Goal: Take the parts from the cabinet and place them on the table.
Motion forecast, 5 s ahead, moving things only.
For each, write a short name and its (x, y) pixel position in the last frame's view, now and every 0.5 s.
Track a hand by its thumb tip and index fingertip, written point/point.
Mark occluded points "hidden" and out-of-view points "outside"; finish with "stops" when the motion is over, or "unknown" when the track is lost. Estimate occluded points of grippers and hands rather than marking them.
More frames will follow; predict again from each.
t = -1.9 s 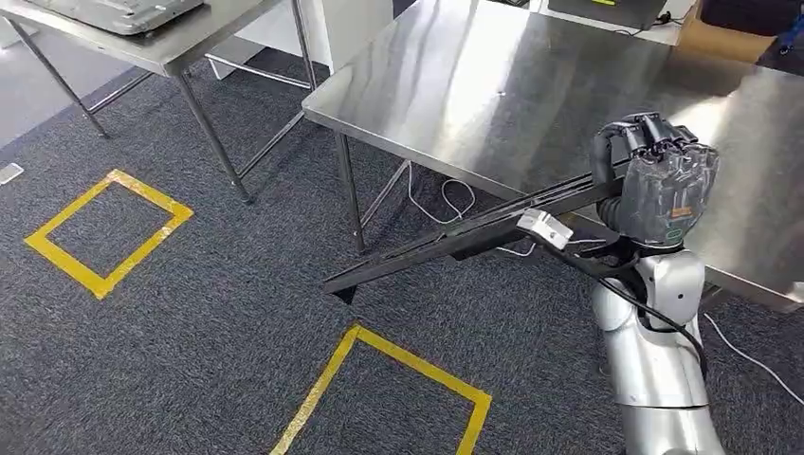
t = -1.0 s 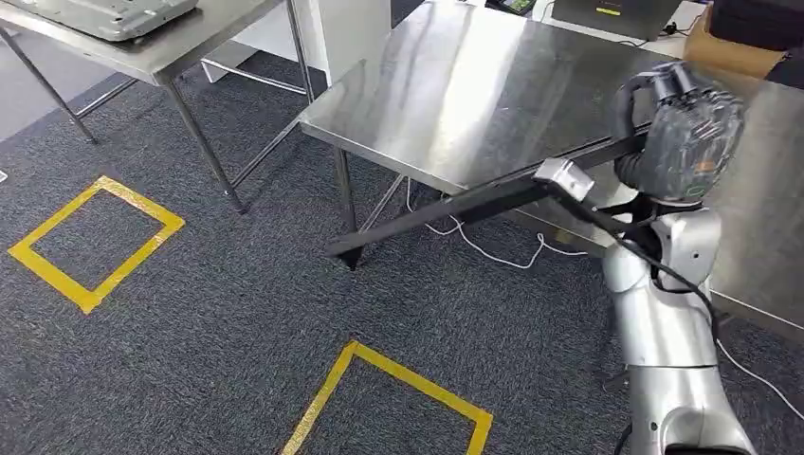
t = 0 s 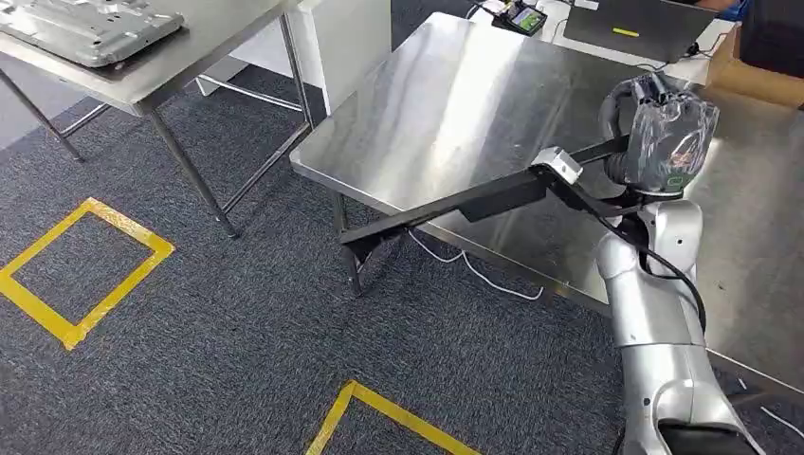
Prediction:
black plastic license plate bracket: (513, 191) (513, 189) (511, 187) (509, 187) (507, 187) (510, 194) (509, 193) (537, 175) (552, 166) (554, 173) (553, 181)
right robot hand: (636, 85)/(637, 128) (638, 86)/(639, 128) (639, 87)/(640, 129) (634, 90)/(636, 130) (632, 96)/(634, 133) (632, 101)/(634, 138) (630, 98)/(632, 135) (658, 87)/(659, 126) (675, 77)/(675, 116) (676, 83)/(676, 121) (672, 90)/(672, 128)

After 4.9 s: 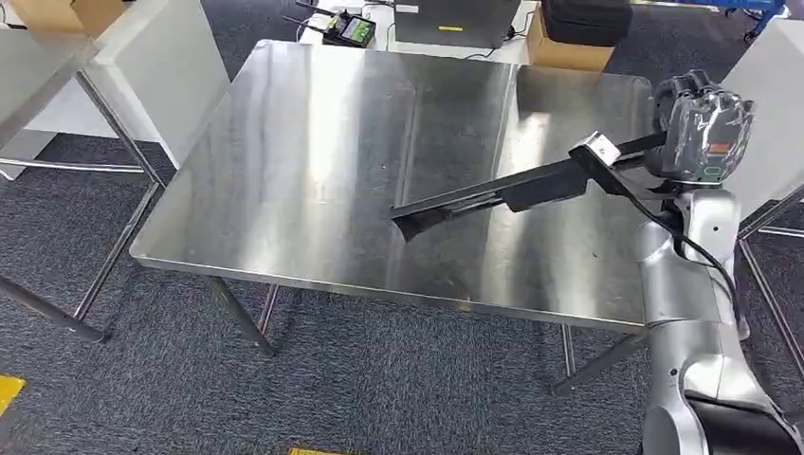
black plastic license plate bracket: (554, 181) (548, 180) (535, 187) (537, 187) (492, 216) (492, 248) (487, 233) (732, 177) (705, 321) (693, 321) (711, 166)
right robot hand: (675, 90)/(675, 128) (663, 88)/(663, 126) (646, 94)/(646, 133) (627, 121)/(630, 141) (563, 199)/(563, 180) (549, 254)/(563, 211) (545, 253)/(565, 211) (660, 162)/(719, 103) (673, 157)/(758, 92) (655, 172)/(741, 100) (632, 108)/(685, 70)

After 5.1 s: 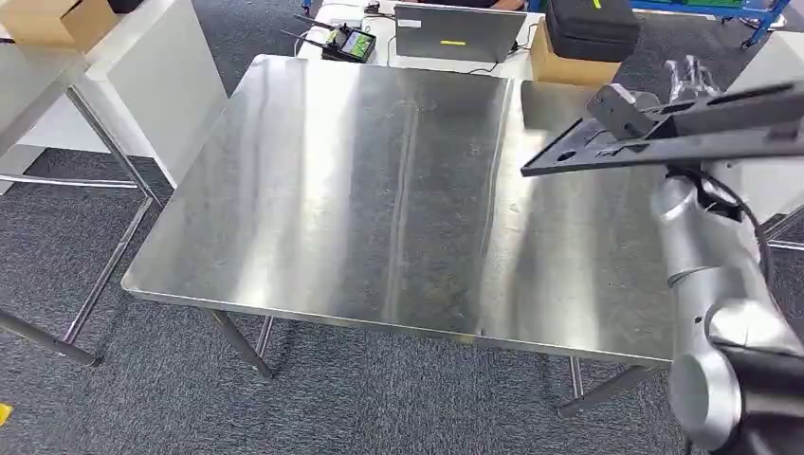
black plastic license plate bracket: (716, 127) (672, 57) (668, 84) (662, 113) (638, 142) (593, 162) (543, 180) (486, 195) (430, 211) (534, 133) (599, 126)
right robot hand: (627, 92)/(672, 62) (666, 111)/(707, 74) (663, 146)/(706, 109) (646, 184)/(689, 149) (617, 214)/(651, 181) (610, 206)/(638, 172) (587, 198)/(608, 160) (543, 191)/(550, 141) (498, 184)/(492, 122) (578, 168)/(604, 118) (619, 189)/(648, 150)

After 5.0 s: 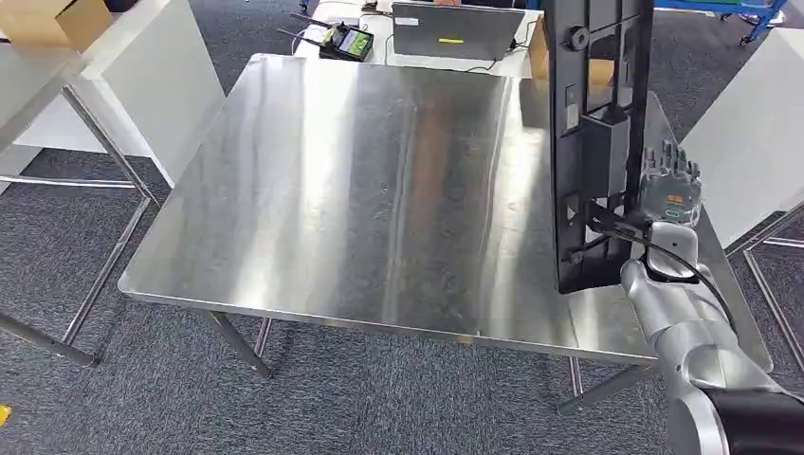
black plastic license plate bracket: (599, 126) (588, 132) (519, 153) (512, 200) (511, 203) (511, 204) (510, 203) (504, 198) (488, 183) (485, 164) (482, 145)
right robot hand: (619, 189)/(648, 150) (613, 199)/(641, 162) (593, 201)/(612, 148) (593, 208)/(612, 151) (589, 218)/(610, 161) (595, 224)/(668, 170) (595, 256)/(715, 217) (520, 291)/(601, 245) (482, 304)/(540, 259) (463, 328)/(520, 279) (443, 351)/(500, 299)

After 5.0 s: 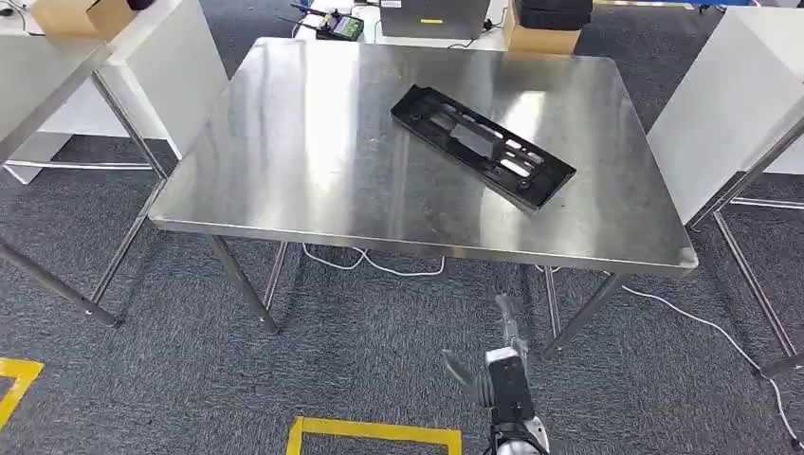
black plastic license plate bracket: (482, 145) (497, 125) (484, 105) (493, 82) (481, 57) (480, 37) (469, 25) (474, 11) (456, 9) (469, 4) (462, 3)
right robot hand: (443, 351)/(500, 299) (432, 375)/(479, 327) outside outside outside outside outside outside outside outside outside
human hand: outside outside outside outside outside outside (747, 430)/(754, 424) (738, 404)/(746, 397) (717, 372)/(724, 366) (720, 367)/(725, 359) (717, 357)/(722, 349)

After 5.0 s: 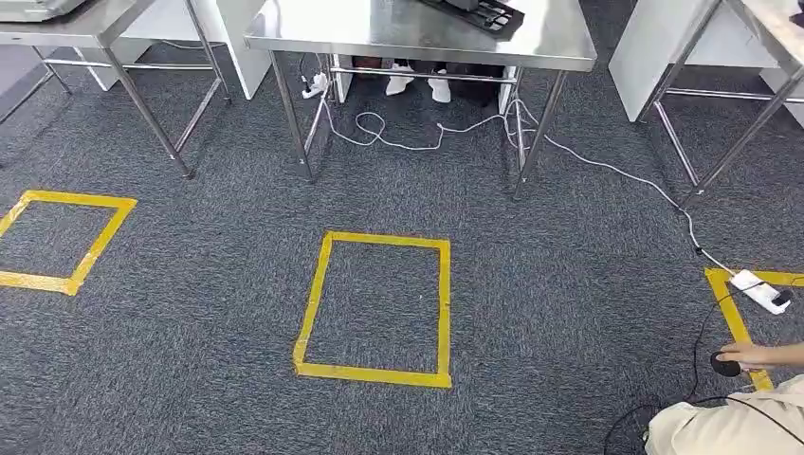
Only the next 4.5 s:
black plastic license plate bracket: (462, 3) (471, 0) (512, 0) (577, 6) (648, 26) (747, 42) hidden hidden hidden hidden
human hand: (717, 357)/(722, 349) (710, 365)/(716, 356) (723, 397)/(730, 387) outside outside outside outside outside outside outside

